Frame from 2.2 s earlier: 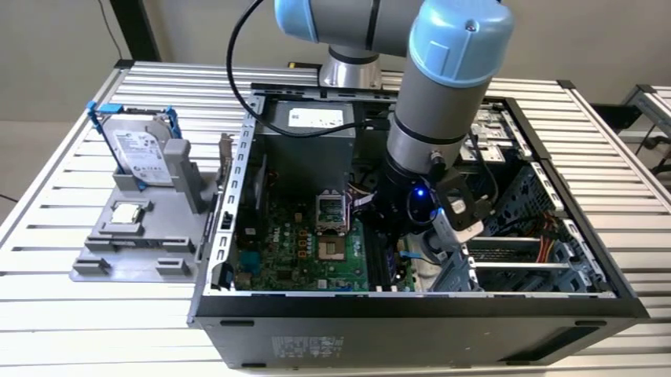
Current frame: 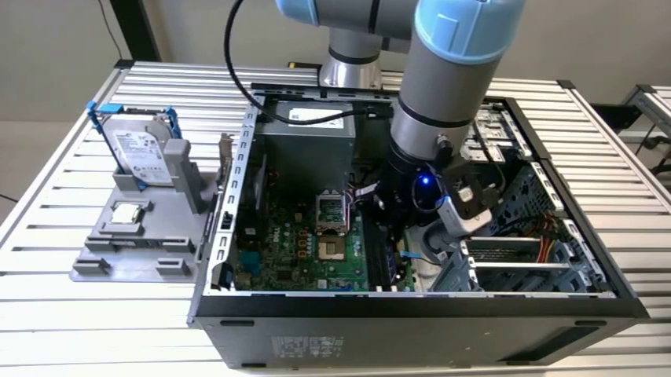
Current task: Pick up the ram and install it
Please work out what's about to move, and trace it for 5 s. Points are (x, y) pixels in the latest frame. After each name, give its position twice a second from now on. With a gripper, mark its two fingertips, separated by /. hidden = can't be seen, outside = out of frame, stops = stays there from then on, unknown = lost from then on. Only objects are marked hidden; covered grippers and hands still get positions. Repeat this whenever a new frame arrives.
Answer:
gripper: (423, 234)/(364, 233) (426, 228)/(365, 227) (428, 223)/(367, 221) (429, 221)/(367, 220) (396, 226)/(396, 226) stops

